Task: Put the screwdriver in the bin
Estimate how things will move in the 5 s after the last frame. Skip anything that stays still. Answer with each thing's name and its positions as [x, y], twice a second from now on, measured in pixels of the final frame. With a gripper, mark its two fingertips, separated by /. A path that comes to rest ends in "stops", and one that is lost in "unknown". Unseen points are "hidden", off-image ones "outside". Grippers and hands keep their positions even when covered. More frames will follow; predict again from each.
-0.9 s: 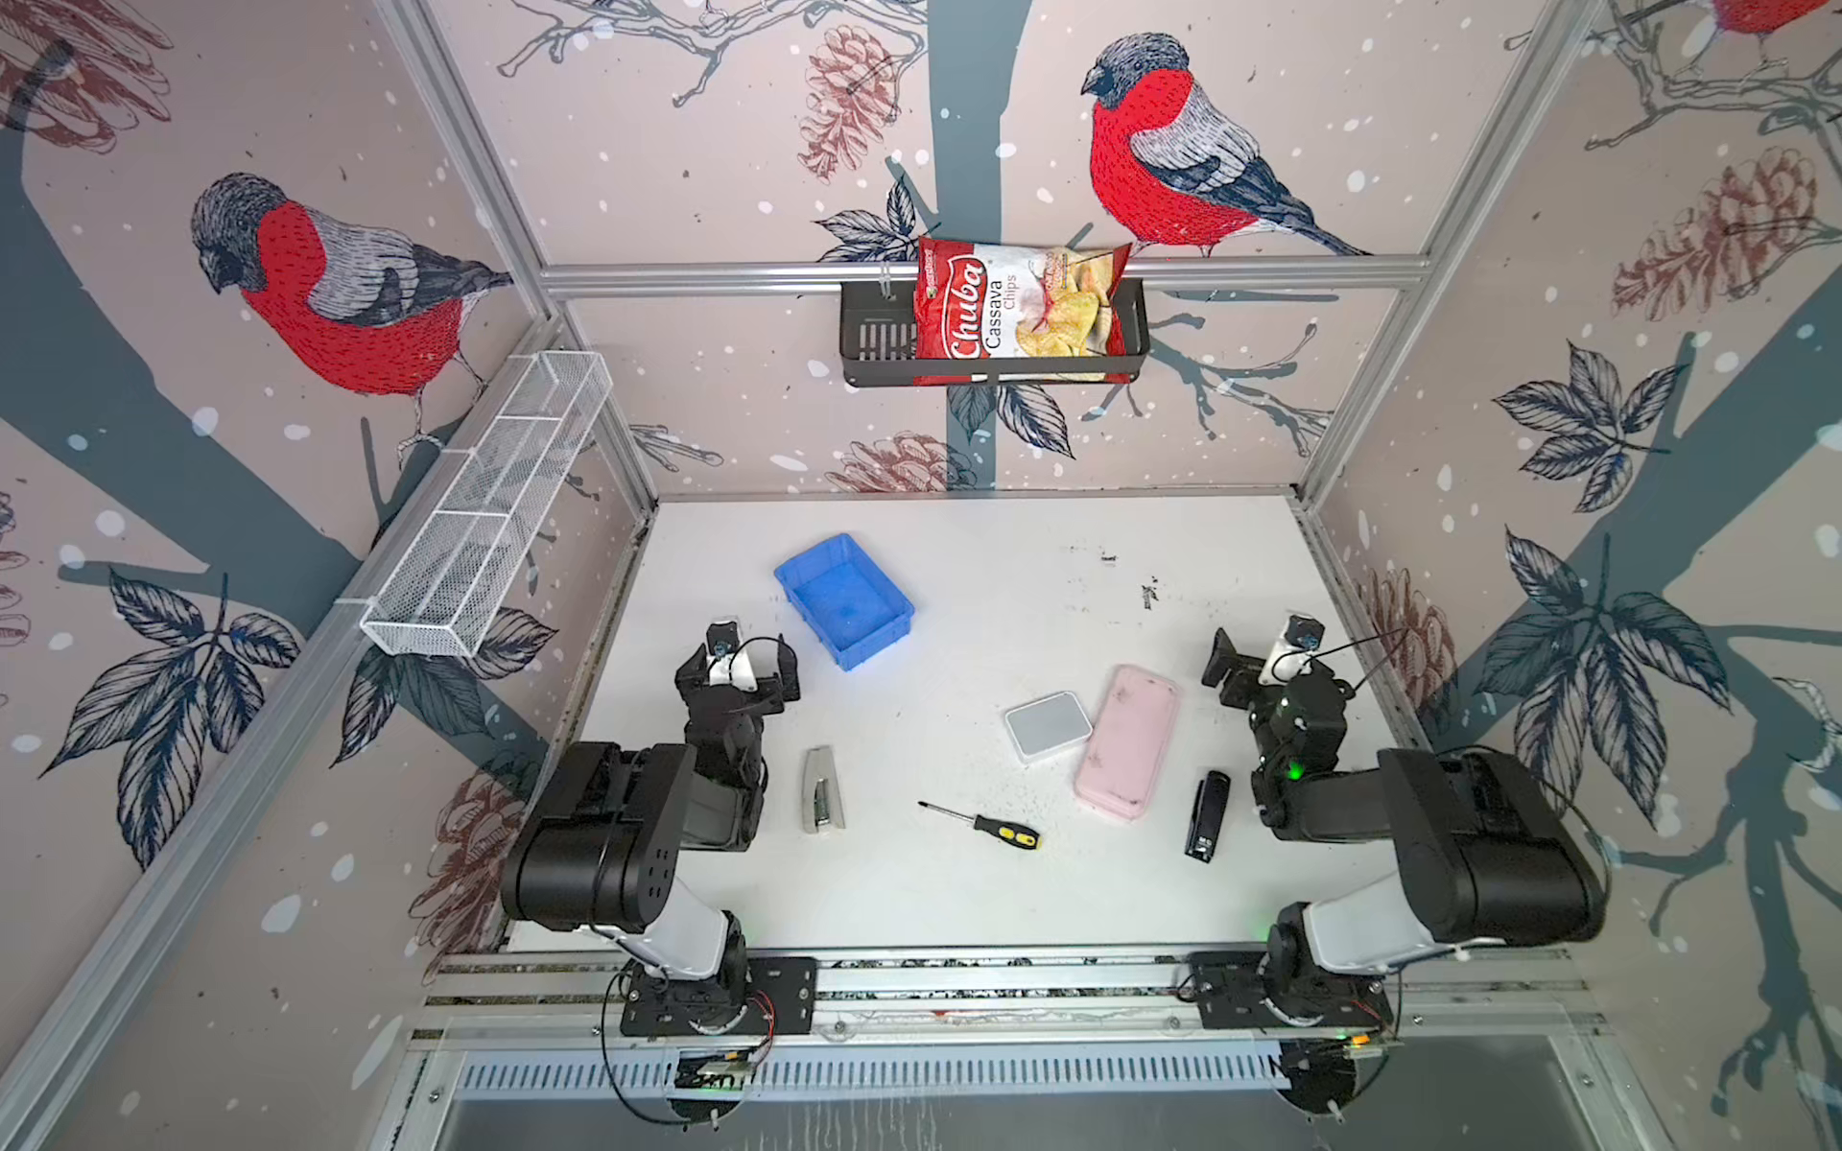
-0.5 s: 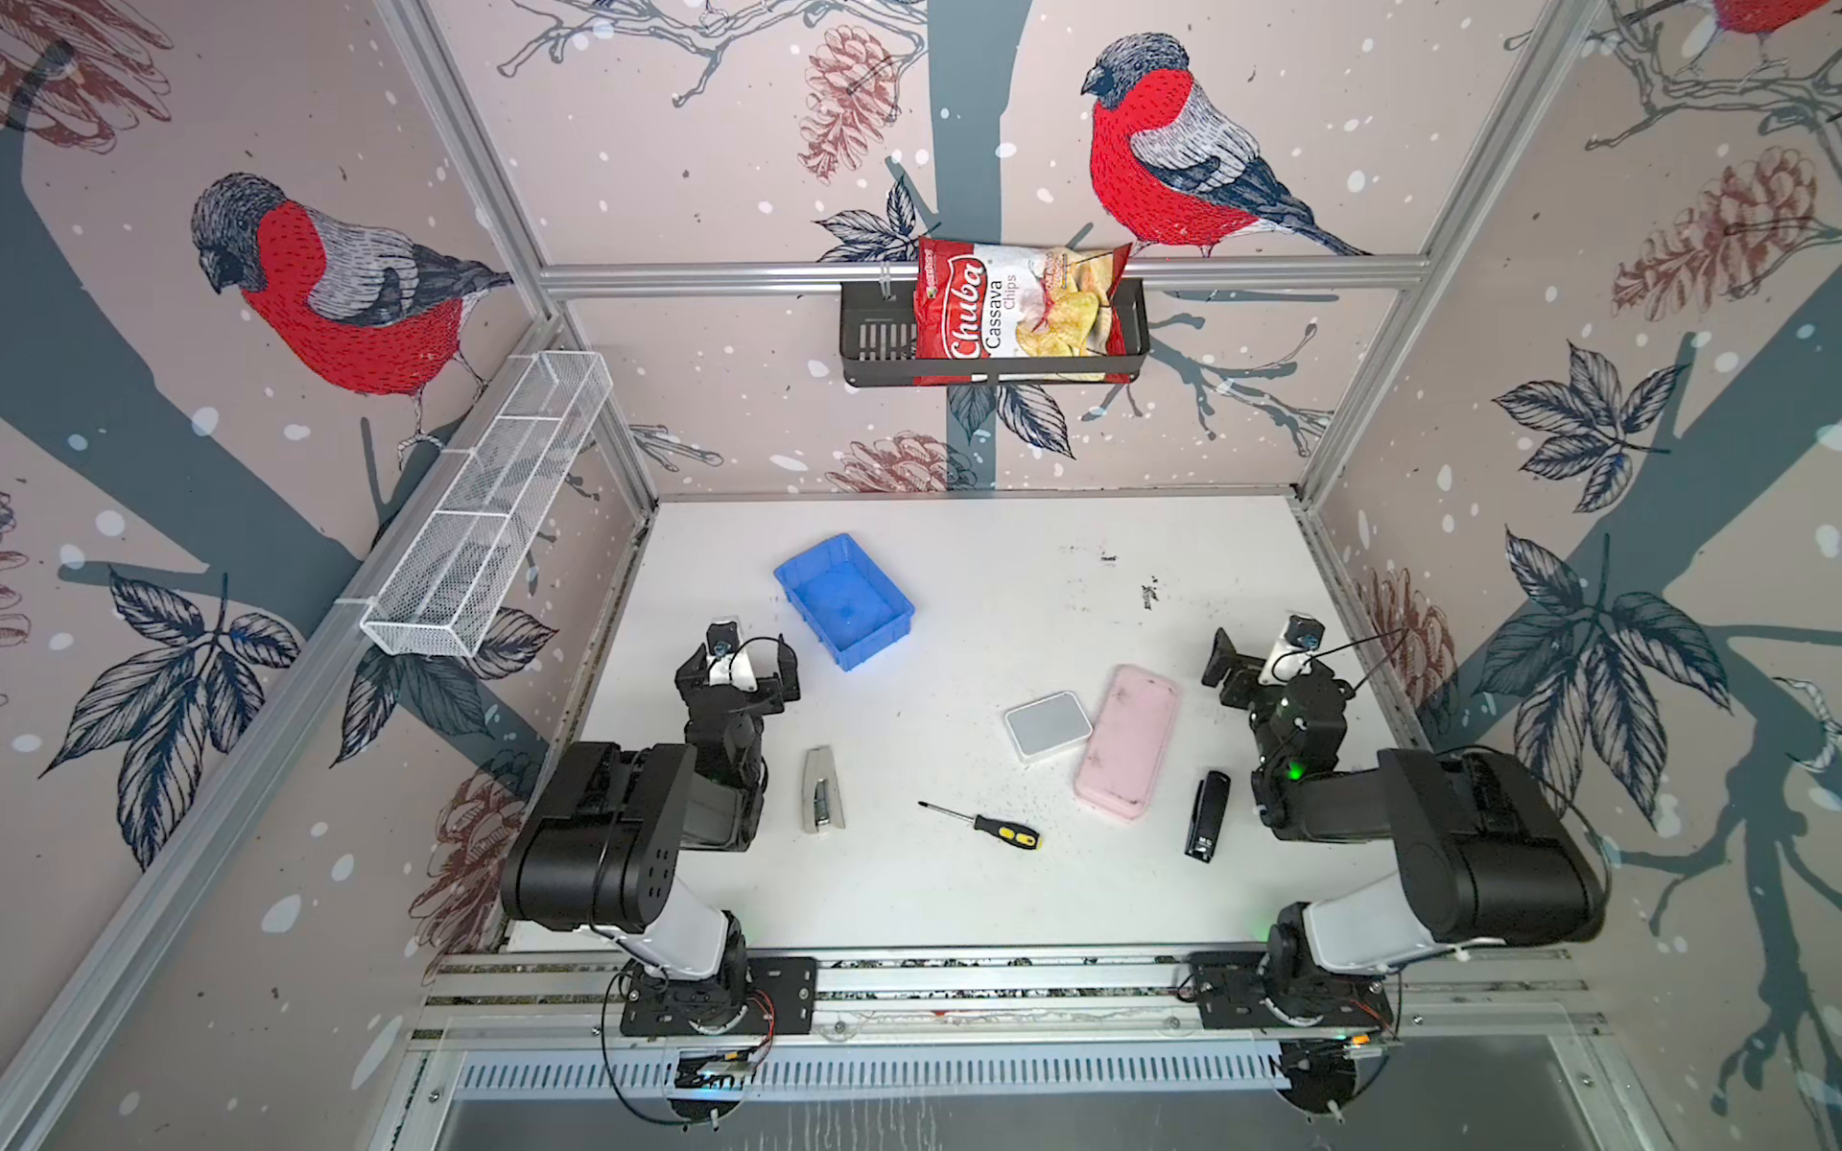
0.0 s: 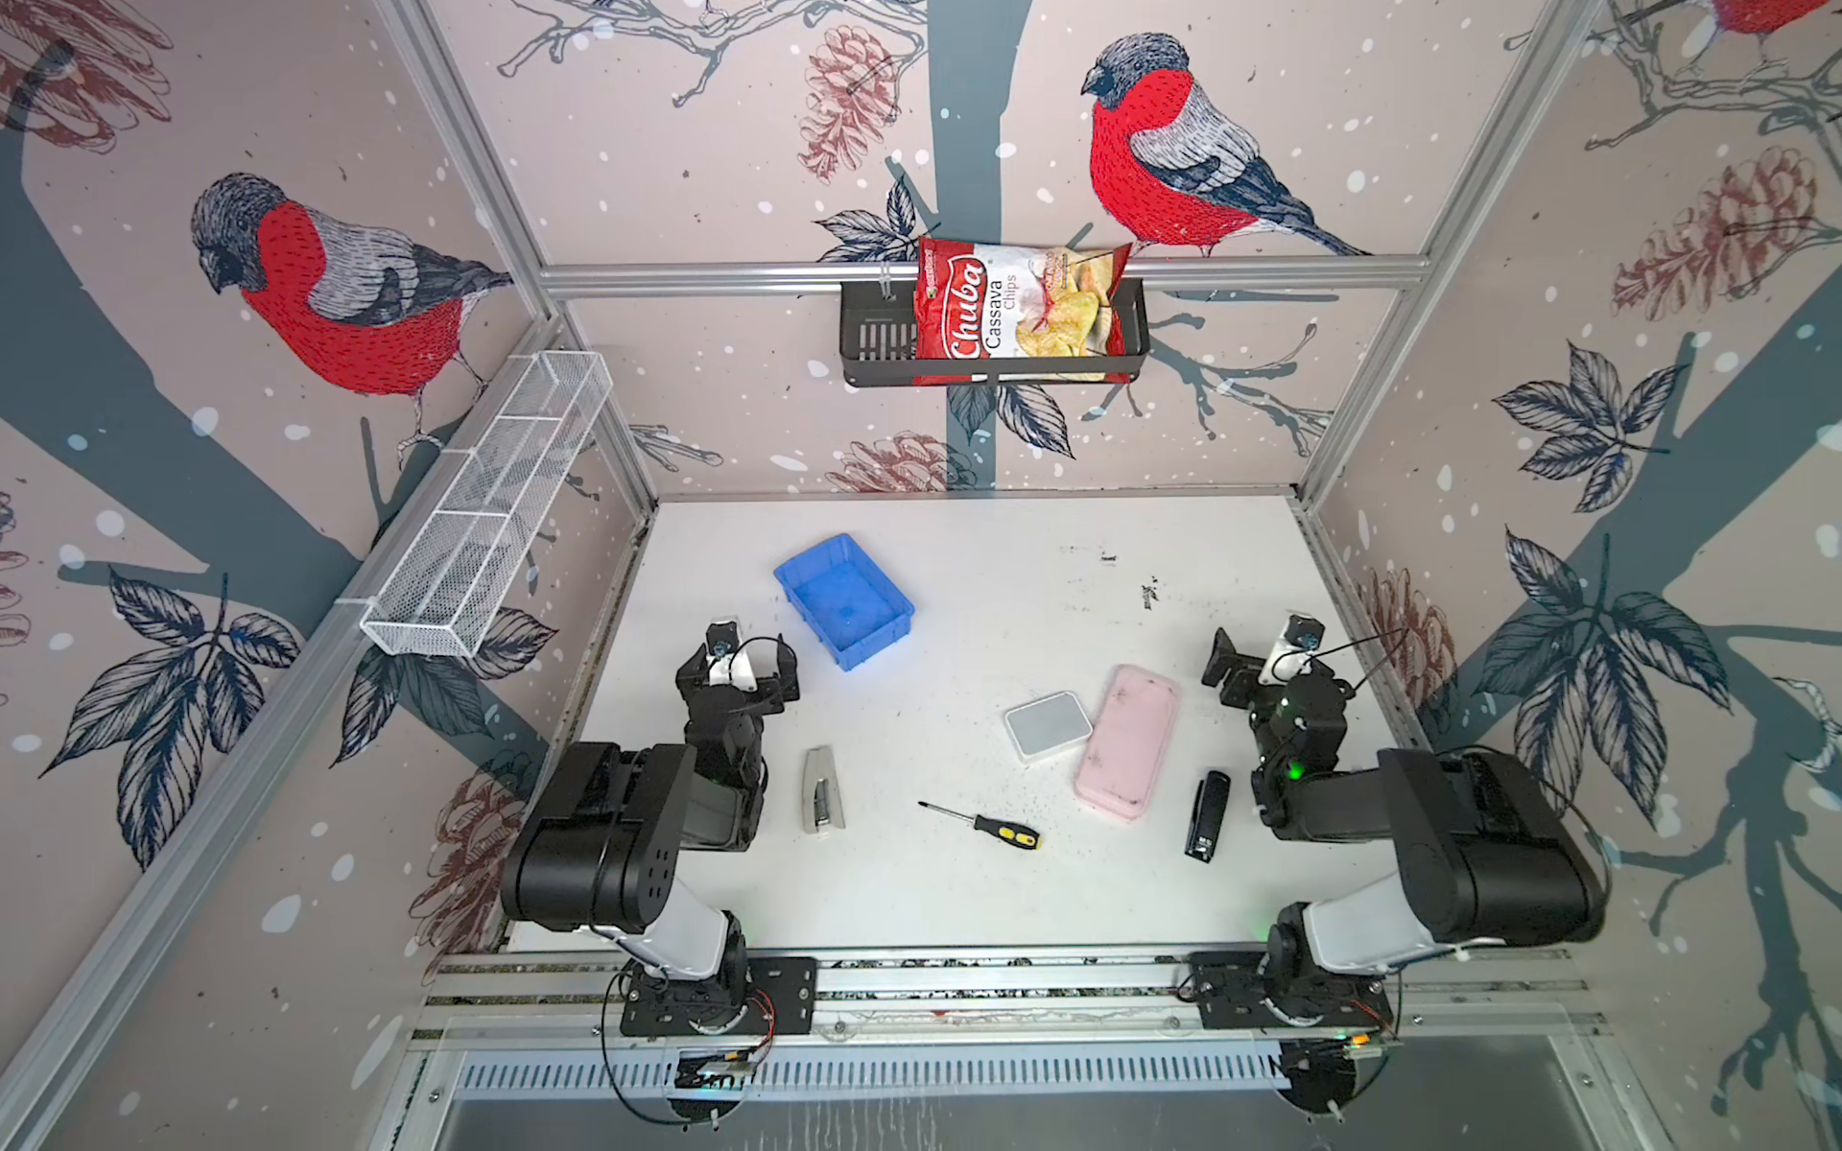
black and yellow screwdriver: [984, 823] [984, 823] [984, 823] [984, 823] [984, 823] [984, 823] [984, 823] [986, 786] [960, 689] [898, 601] hidden
left gripper: [699, 647]/[783, 639] [737, 607]/[820, 616] [886, 633]/[930, 685] [974, 707]/[990, 787] [1005, 783]/[997, 852] [1007, 809]/[996, 850] [1005, 819]/[993, 844] [1002, 785]/[991, 814] [969, 681]/[973, 703] [891, 586]/[908, 591] [835, 568]/[852, 573]
right gripper: [1220, 627]/[1298, 636] [1189, 601]/[1266, 604] [1143, 658]/[1208, 619] [1117, 751]/[1168, 684] [1109, 798]/[1150, 721] [1118, 830]/[1143, 745] [1117, 832]/[1140, 748] [1112, 807]/[1146, 727] [1092, 770]/[1141, 700] [1047, 737]/[1094, 668] [1000, 702]/[1053, 637]

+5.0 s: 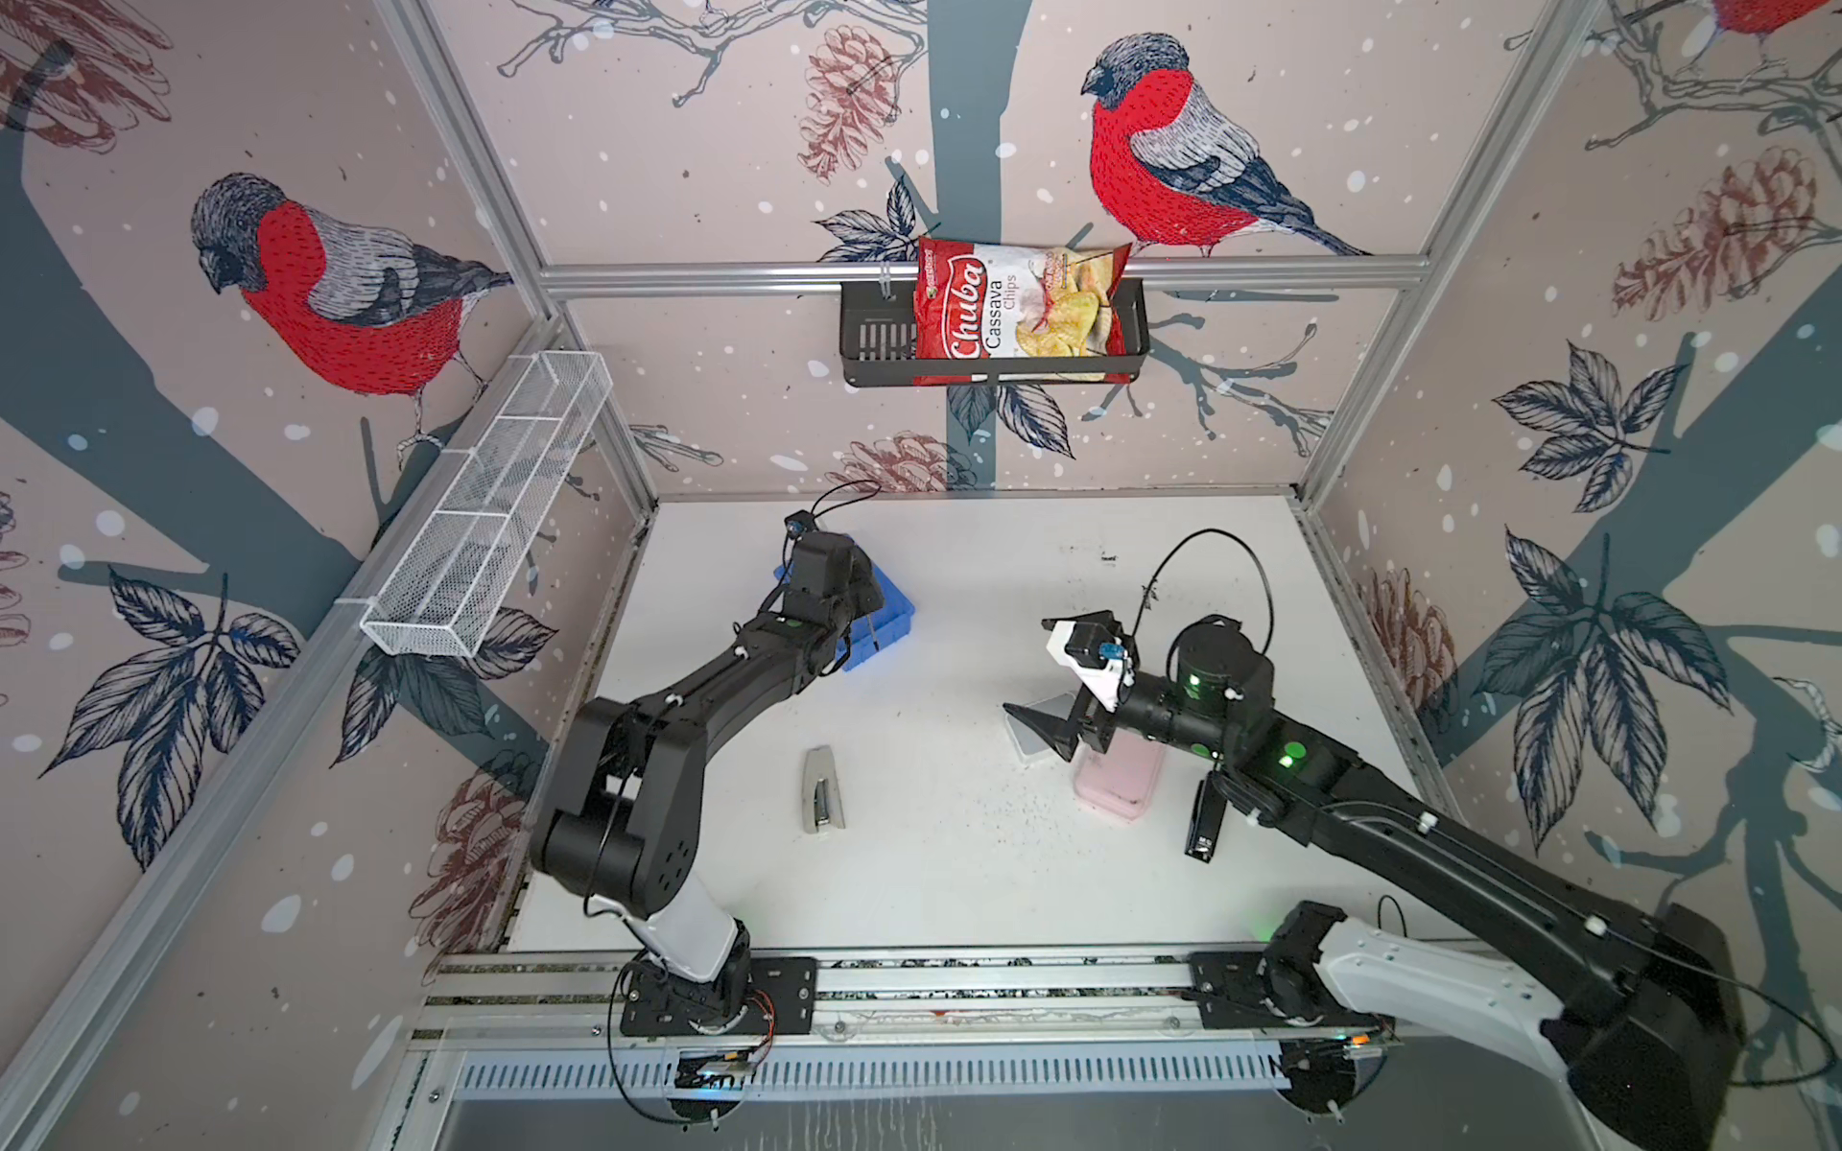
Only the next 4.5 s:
left gripper: [835, 567]/[852, 573] [843, 578]/[861, 578] [840, 587]/[858, 584] [833, 592]/[867, 584] [817, 538]/[878, 547] [772, 574]/[847, 575] [732, 628]/[815, 625] [708, 661]/[789, 654] [700, 652]/[783, 643] [699, 647]/[783, 639]
right gripper: [1001, 705]/[1053, 639] [978, 665]/[1039, 607] [970, 676]/[1027, 616] [972, 671]/[1030, 611] [1004, 633]/[1073, 584] [1141, 610]/[1217, 593] [1230, 618]/[1311, 623] [1224, 635]/[1305, 643] stops

